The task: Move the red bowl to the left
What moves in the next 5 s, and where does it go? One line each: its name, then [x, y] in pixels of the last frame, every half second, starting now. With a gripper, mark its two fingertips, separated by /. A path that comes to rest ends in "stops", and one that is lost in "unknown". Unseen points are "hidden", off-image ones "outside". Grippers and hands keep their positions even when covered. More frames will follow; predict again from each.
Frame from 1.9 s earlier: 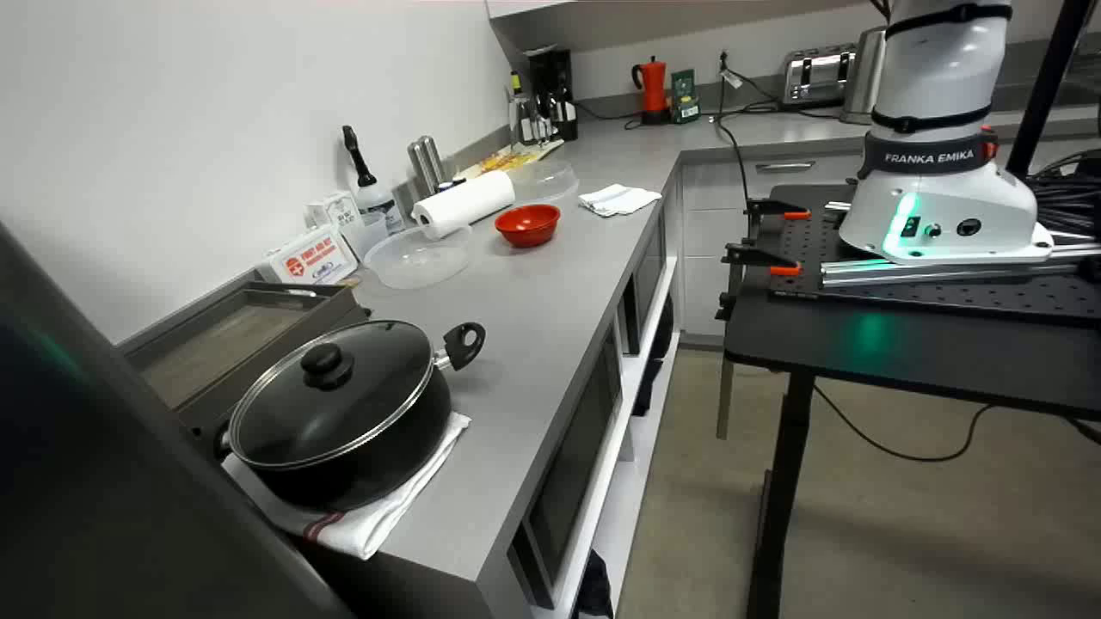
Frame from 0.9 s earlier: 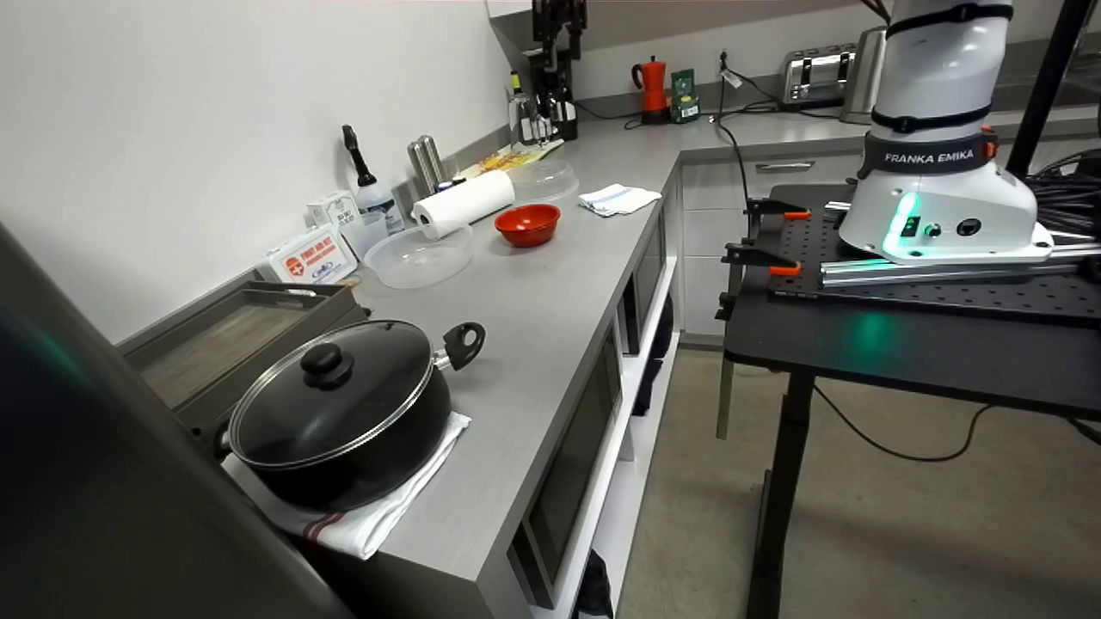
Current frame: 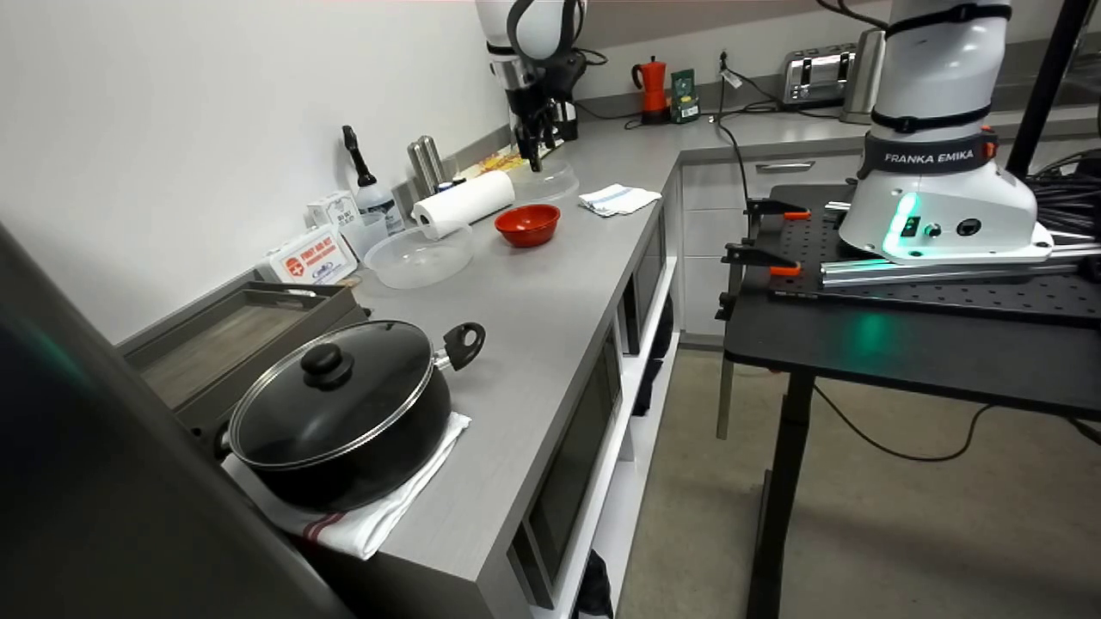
red bowl: [528, 225] [528, 225] [528, 225] [528, 225] [528, 225] [528, 225] [528, 224] [527, 224] [514, 232] [500, 240] [493, 249]
gripper: [549, 147]/[537, 170] [529, 174]/[520, 199] [521, 189]/[511, 214] [515, 203]/[505, 227] [512, 209]/[502, 232] [517, 217]/[508, 241] [515, 226]/[510, 239] [513, 232]/[511, 237] [505, 239]/[503, 244] [494, 251]/[494, 254] [493, 262]/[493, 265]

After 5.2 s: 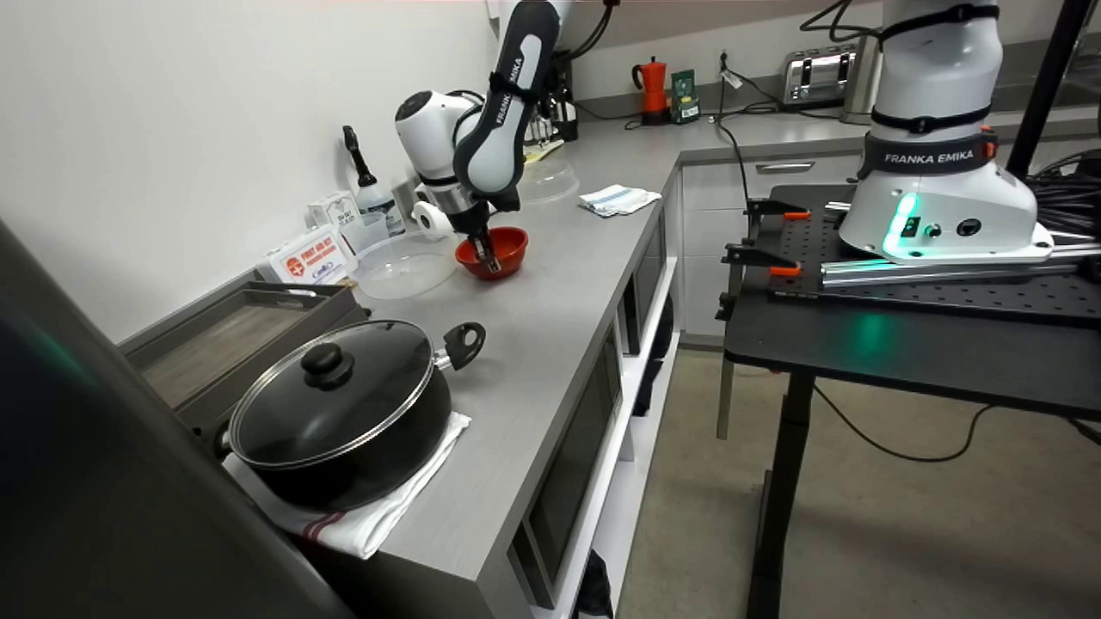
red bowl: [492, 253] [491, 263] [477, 274] [464, 286] [446, 299] [429, 306] [418, 315] [405, 321] [389, 320] [377, 320] [377, 323]
gripper: [494, 266]/[495, 269] [498, 276]/[499, 279] [490, 284]/[492, 287] [478, 297]/[481, 301] [461, 309]/[464, 312] [446, 315]/[449, 319] [439, 326]/[442, 329] [426, 330]/[430, 334] [410, 330]/[414, 333] [397, 325]/[400, 328] [389, 320]/[400, 331]

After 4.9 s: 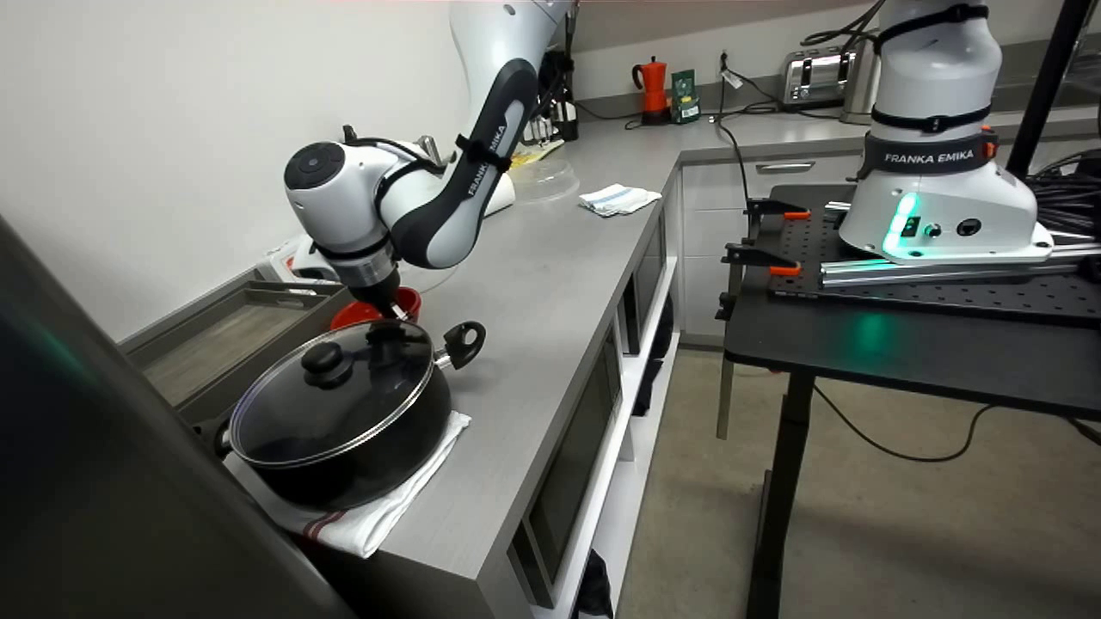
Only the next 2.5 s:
gripper: [391, 321]/[400, 330] [377, 308]/[402, 334] [370, 302]/[399, 333] [366, 291]/[395, 322] [367, 266]/[395, 298] [375, 224]/[396, 260]

